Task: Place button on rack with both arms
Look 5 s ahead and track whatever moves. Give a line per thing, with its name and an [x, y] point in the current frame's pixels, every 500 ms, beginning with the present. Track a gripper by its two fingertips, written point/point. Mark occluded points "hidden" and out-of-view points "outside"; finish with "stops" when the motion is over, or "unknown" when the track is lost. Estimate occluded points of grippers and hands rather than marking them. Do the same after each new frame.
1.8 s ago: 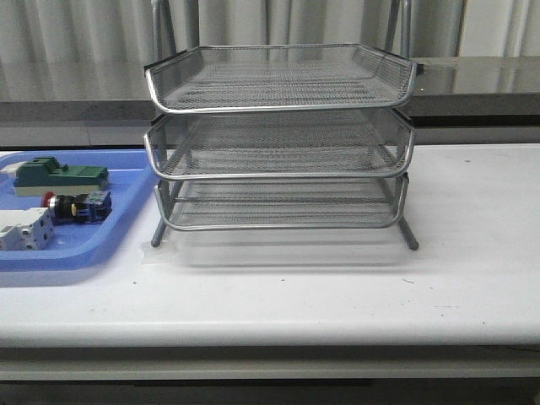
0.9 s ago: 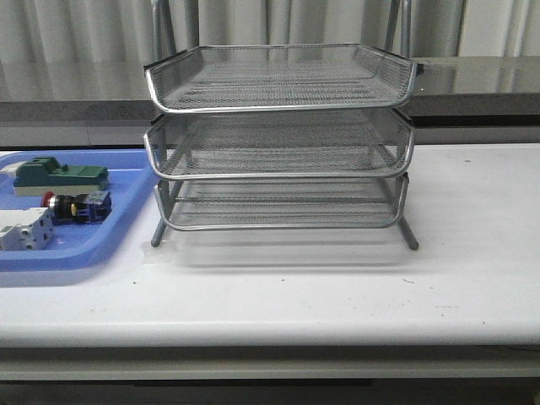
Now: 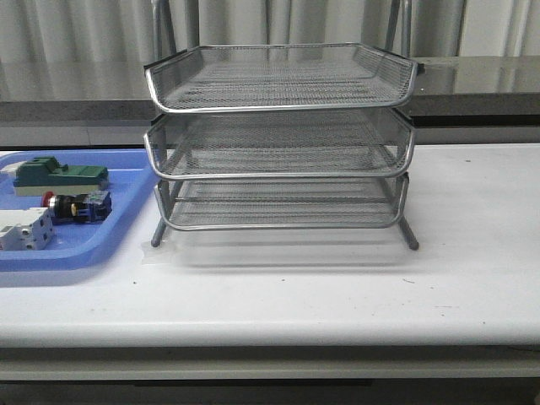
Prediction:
silver wire mesh tray: [279, 145] [279, 145] [279, 145] [279, 145] [279, 146] [278, 147] [280, 157] [283, 173] stops
robot's right gripper: outside outside [471, 112]/[502, 144] [415, 151]/[438, 178] [379, 153]/[400, 179] [371, 170]/[381, 183] [378, 211]/[389, 225] [409, 247]/[422, 263] [430, 229]/[469, 259] [521, 186]/outside outside

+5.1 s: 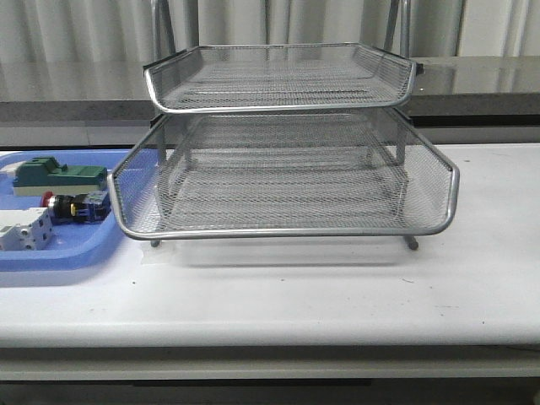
robot's left gripper: outside outside outside outside outside outside outside outside outside/[16, 77] [57, 145]/[73, 169] [83, 171]/[98, 195]

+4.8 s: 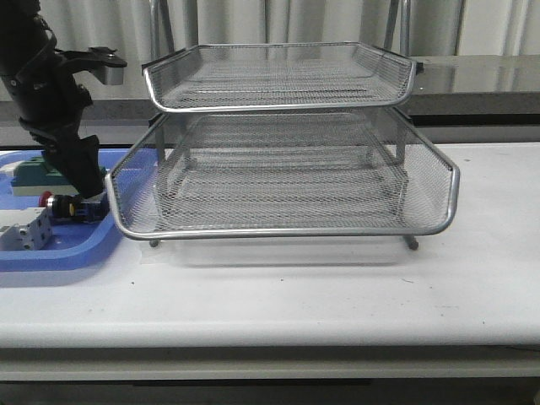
red push button switch: [78, 207] [78, 207] [78, 195] [80, 165] [77, 121] [80, 54] [94, 0] [241, 97] [268, 156] [273, 175] [273, 184]
robot's left gripper: [78, 166]/[92, 191] [81, 174]/[95, 199] [83, 204]/[95, 230] [89, 198]/[95, 210] [88, 125]/[96, 135] [61, 42]/[71, 53] outside [267, 89]/[273, 106] [303, 155]/[311, 176] [304, 149]/[316, 177] [302, 91]/[321, 113]

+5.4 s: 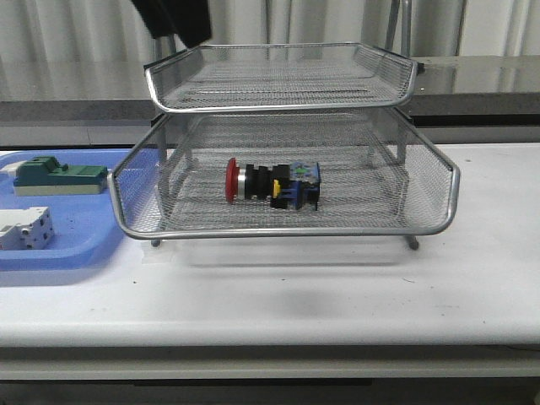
red push button switch: [273, 184] [273, 184] [273, 184] [273, 184] [273, 184] [273, 184] [273, 184] [273, 181] [273, 177] [273, 163] [273, 152]
silver wire mesh tray: [283, 175] [283, 175] [283, 175] [283, 175] [283, 175] [283, 175] [283, 175] [283, 173] [283, 170] [282, 158] [281, 149]
robot's left gripper: [177, 19]/[201, 28] outside outside outside stops
robot's right gripper: outside outside outside outside outside outside [493, 124]/[493, 124] [322, 272]/[322, 272] [298, 269]/[298, 269] [310, 223]/[310, 223] [314, 214]/[314, 214]

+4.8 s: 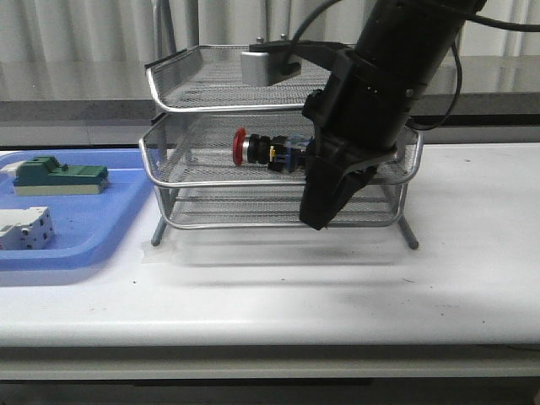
robot's right gripper: [313, 219]/[313, 219] [326, 169]/[326, 169] [476, 18]/[476, 18] outside outside outside outside outside outside outside outside

